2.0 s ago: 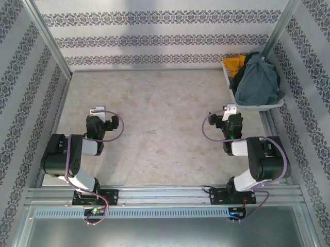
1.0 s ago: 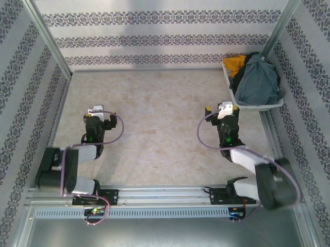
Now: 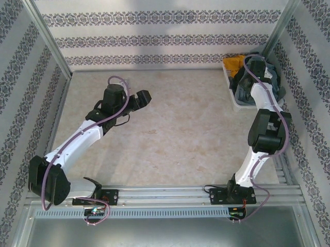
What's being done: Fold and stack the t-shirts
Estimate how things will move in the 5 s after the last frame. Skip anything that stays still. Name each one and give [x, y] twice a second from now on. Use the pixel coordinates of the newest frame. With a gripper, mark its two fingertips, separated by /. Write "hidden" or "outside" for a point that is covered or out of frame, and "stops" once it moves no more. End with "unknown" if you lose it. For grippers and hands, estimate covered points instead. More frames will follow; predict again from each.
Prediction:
gray-blue t-shirt: [257, 82] [255, 83] [202, 78] [166, 103] [156, 130] [156, 130] [155, 129] [156, 120] [156, 110] [158, 123] [160, 129]
robot's left gripper: [137, 101]/[150, 96] [134, 103]/[146, 98] [125, 107]/[138, 100] [99, 109]/[115, 101] [107, 116]/[122, 109] [135, 128]/[148, 127] [143, 120]/[144, 120] [126, 83]/[127, 83] [110, 67]/[111, 66] [108, 125]/[116, 118] [117, 139]/[125, 132]
robot's right gripper: [247, 84]/[256, 93] [249, 82]/[250, 82] [228, 38]/[229, 39] [157, 69]/[158, 69] [181, 111]/[190, 114] [175, 134]/[184, 139] [168, 140]/[171, 143] [184, 113]/[184, 113] [197, 81]/[198, 81] [192, 121]/[199, 122] [198, 139]/[205, 143]

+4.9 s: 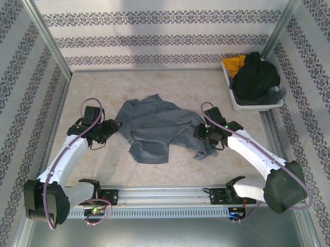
gray-blue t-shirt: [160, 129] [160, 129] [159, 128] [160, 124] [160, 124] [160, 124] [160, 124] [160, 124] [158, 121] stops
robot's left gripper: [109, 135]/[117, 128] [125, 144]/[135, 138] [122, 134]/[122, 133] [105, 130]/[111, 125] [118, 138]/[124, 134] [120, 133]/[126, 132] [121, 133]/[127, 132] [126, 132]/[126, 132] [110, 115]/[110, 114] [109, 122]/[109, 122] [110, 123]/[110, 123]
robot's right gripper: [196, 134]/[203, 136] [199, 144]/[206, 149] [208, 144]/[209, 144] [211, 125]/[211, 125] [211, 125]/[216, 127] [207, 126]/[213, 128] [207, 126]/[212, 128] [208, 125]/[213, 128] [216, 126]/[220, 130] [211, 137]/[213, 142] [210, 137]/[211, 145]

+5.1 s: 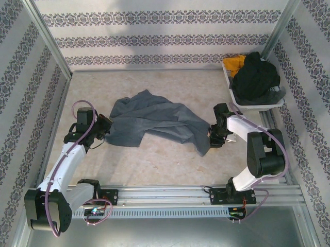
gray-blue t-shirt: [157, 121] [157, 121] [157, 117] [162, 85] [157, 109] [160, 106] [146, 58] [156, 103] [157, 108] [155, 110] [153, 112]
robot's left gripper: [110, 123]/[110, 123] [110, 123]/[110, 123] [111, 113]/[111, 113] [95, 66]/[95, 66] [91, 96]/[91, 96] [107, 94]/[107, 94] [71, 28]/[71, 28] [91, 123]/[93, 115] [107, 141]/[112, 133] [131, 138]/[134, 132] [123, 136]/[125, 131]
robot's right gripper: [211, 137]/[211, 145] [210, 140]/[211, 143] [217, 100]/[217, 100] [234, 48]/[234, 48] [237, 87]/[238, 87] [208, 76]/[209, 76] [239, 23]/[239, 23] [227, 112]/[232, 120] [224, 116]/[231, 123] [211, 108]/[218, 113] [207, 114]/[212, 117]

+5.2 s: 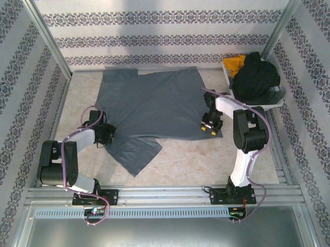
gray-blue t-shirt: [153, 113] [156, 117] [156, 117] [156, 117] [156, 117] [157, 118] [158, 120] [159, 123] [159, 118] [159, 111] [159, 109]
robot's left gripper: [113, 137]/[115, 132] [107, 138]/[113, 132] [113, 161]/[120, 154] [120, 176]/[125, 170] [119, 171]/[120, 171] [113, 175]/[113, 175] [111, 176]/[111, 176] [111, 169]/[111, 169] [117, 130]/[117, 130] [110, 111]/[110, 111] [108, 105]/[108, 105]
robot's right gripper: [206, 130]/[212, 133] [209, 138]/[216, 142] [206, 128]/[216, 133] [210, 145]/[219, 151] [219, 148]/[227, 155] [218, 150]/[224, 155] [222, 153]/[222, 153] [224, 158]/[224, 159] [222, 140]/[222, 140] [222, 127]/[222, 128] [221, 120]/[221, 120]

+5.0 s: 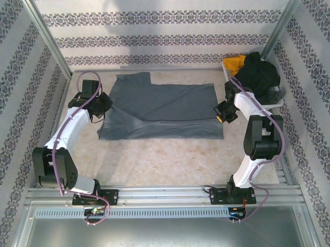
gray-blue t-shirt: [159, 109] [159, 109] [159, 109] [159, 109] [159, 113] [158, 127] [158, 130] stops
robot's left gripper: [108, 105]/[108, 105] [106, 106]/[112, 101] [99, 141]/[105, 133] [103, 140]/[106, 136] [100, 135]/[100, 135] [95, 158]/[95, 158] [105, 151]/[109, 143] [125, 154]/[127, 147] [129, 147]/[129, 147] [138, 127]/[138, 127] [145, 125]/[145, 125]
robot's right gripper: [220, 120]/[221, 120] [214, 114]/[219, 119] [217, 127]/[225, 135] [215, 133]/[221, 140] [219, 135]/[220, 135] [222, 156]/[223, 156] [196, 131]/[205, 136] [173, 129]/[180, 133] [176, 127]/[182, 131] [179, 126]/[185, 130] [179, 128]/[185, 132]

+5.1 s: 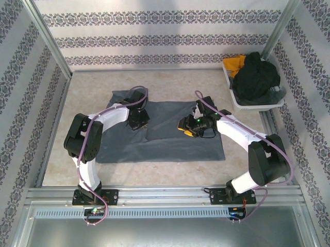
gray-blue t-shirt: [158, 130] [158, 130] [157, 131] [147, 136] [147, 136] [147, 136] [147, 136] [147, 136] [147, 139] [148, 146] [148, 148]
robot's left gripper: [145, 125]/[145, 124] [138, 124]/[147, 120] [117, 128]/[122, 122] [103, 126]/[109, 118] [94, 103]/[100, 96] [99, 99]/[105, 93] [108, 98]/[108, 98] [105, 92]/[105, 92] [101, 104]/[101, 104] [89, 135]/[89, 135] [85, 144]/[85, 144]
robot's right gripper: [179, 128]/[185, 132] [185, 129]/[190, 133] [187, 130]/[192, 133] [182, 130]/[189, 134] [192, 101]/[199, 105] [196, 100]/[203, 103] [198, 99]/[205, 102] [202, 104]/[202, 104] [203, 106]/[203, 106] [208, 128]/[208, 128] [211, 128]/[211, 128]

